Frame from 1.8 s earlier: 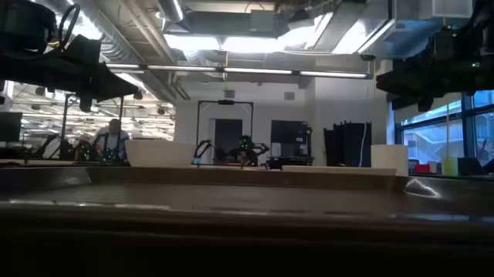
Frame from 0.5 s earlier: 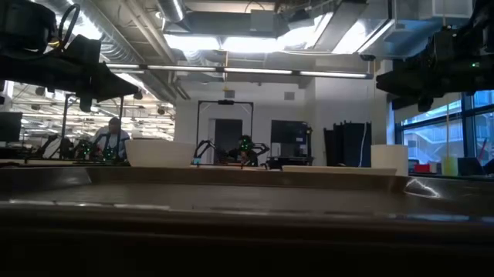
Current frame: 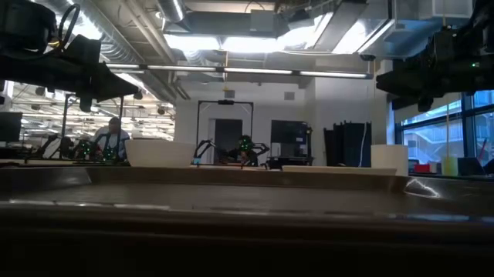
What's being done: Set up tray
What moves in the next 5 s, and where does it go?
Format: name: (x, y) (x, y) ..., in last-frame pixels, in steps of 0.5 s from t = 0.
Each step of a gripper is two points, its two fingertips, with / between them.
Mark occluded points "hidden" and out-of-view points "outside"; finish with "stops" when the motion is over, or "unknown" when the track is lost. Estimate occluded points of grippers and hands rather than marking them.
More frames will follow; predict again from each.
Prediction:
robot's right gripper: (376, 81)/(376, 87) (376, 81)/(376, 87) (376, 81)/(376, 87) (376, 80)/(376, 88) (376, 73)/(376, 83) (392, 23)/(387, 54) (385, 3)/(399, 28) (396, 40)/(428, 40) (386, 73)/(416, 71) (387, 91)/(417, 87) (367, 120)/(397, 121)

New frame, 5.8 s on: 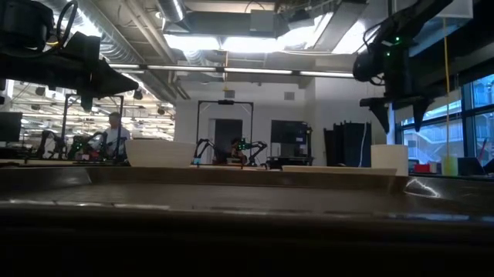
white mug: (389, 162) (390, 162) (389, 159) (380, 141) (355, 85) (324, 17) hidden hidden (349, 130) (363, 145) (372, 154)
robot's left gripper: (139, 86)/(139, 86) (138, 87)/(138, 87) (138, 88)/(138, 87) (136, 89)/(136, 89) (135, 90)/(135, 90) (135, 90)/(135, 90) (135, 90)/(135, 90) (135, 91)/(135, 91) (135, 92)/(135, 91) (136, 96)/(136, 96) (136, 98)/(136, 98)
robot's right gripper: (389, 135)/(417, 133) (393, 154)/(412, 155) (405, 158)/(409, 158) (405, 151)/(406, 151) (364, 88)/(364, 88) outside (274, 3)/(273, 3) (302, 83)/(301, 83) (327, 135)/(327, 135) (338, 140)/(338, 141) (338, 148)/(336, 148)

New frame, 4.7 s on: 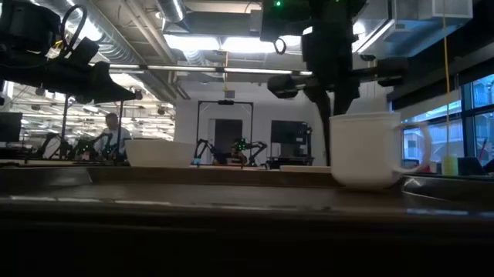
white mug: (369, 151) (377, 154) stops
white ribbed plate: (337, 172) (337, 172) (337, 172) (337, 172) (337, 172) (337, 172) (337, 172) (337, 172) (338, 172) (326, 164) (270, 55)
robot's right gripper: (333, 141)/(332, 141) (344, 151)/(337, 151) (349, 138)/(328, 138) (350, 112)/(329, 112) (322, 30)/(319, 41) (361, 78)/(373, 81) (367, 139)/(381, 141) (376, 165)/(390, 167) (376, 177)/(389, 181) (368, 174)/(368, 174) (296, 82)/(296, 82)

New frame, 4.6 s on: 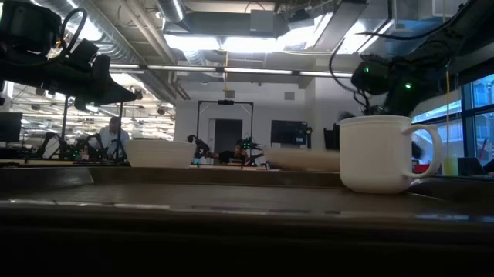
white ribbed plate: (320, 160) (258, 28) hidden (213, 17) (155, 100) (120, 153) (122, 163) (124, 173) (125, 179) stops
robot's right gripper: (350, 162)/(350, 162) (286, 51)/(286, 51) outside (205, 30)/(205, 30) (192, 122)/(192, 122) (162, 123)/(162, 123) (158, 140)/(158, 140) (183, 171)/(183, 171) (184, 173)/(187, 174) (189, 111)/(194, 116) (261, 27)/(265, 30)

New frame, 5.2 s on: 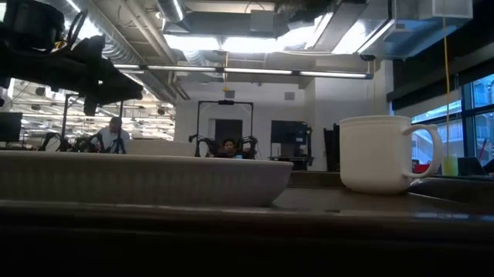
white bowl: (160, 156) (160, 156) (160, 156) (162, 151) (168, 137) (170, 118) (166, 90) (163, 62) (154, 85) (145, 108) (137, 120)
robot's left gripper: (142, 95)/(144, 89) (152, 85)/(154, 78) (175, 109)/(172, 106) (164, 152)/(162, 155) (162, 156)/(162, 156) (189, 71)/(189, 70) (160, 17)/(159, 17) (121, 53)/(120, 53) (105, 82)/(104, 82) (72, 115)/(71, 115) (75, 113)/(57, 110)
robot's right gripper: (311, 22)/(317, 21) (354, 38)/(359, 44) (358, 53)/(363, 60) (358, 52)/(362, 59) (357, 53)/(362, 59) (349, 44)/(355, 51) (337, 39)/(343, 45) (330, 54)/(336, 59) stops

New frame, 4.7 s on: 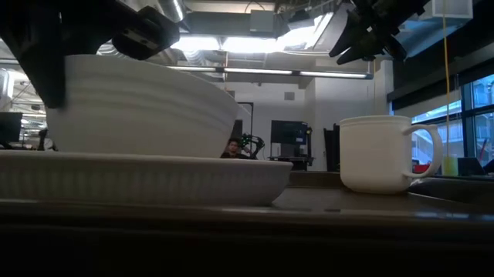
white bowl: (141, 117) (134, 122) stops
robot's left gripper: (70, 114)/(63, 113) (82, 114)/(57, 110) (94, 87)/(53, 77) outside outside (178, 67)/(180, 61) (196, 122)/(198, 115) (196, 139)/(185, 144) (200, 167)/(188, 175) (195, 183)/(187, 187) (192, 188)/(191, 188)
robot's right gripper: (330, 57)/(337, 63) (330, 57)/(337, 63) (330, 57)/(337, 63) (330, 56)/(336, 63) (318, 43)/(324, 52) (298, 74)/(304, 82) (289, 96)/(295, 102) (291, 97)/(297, 103) stops

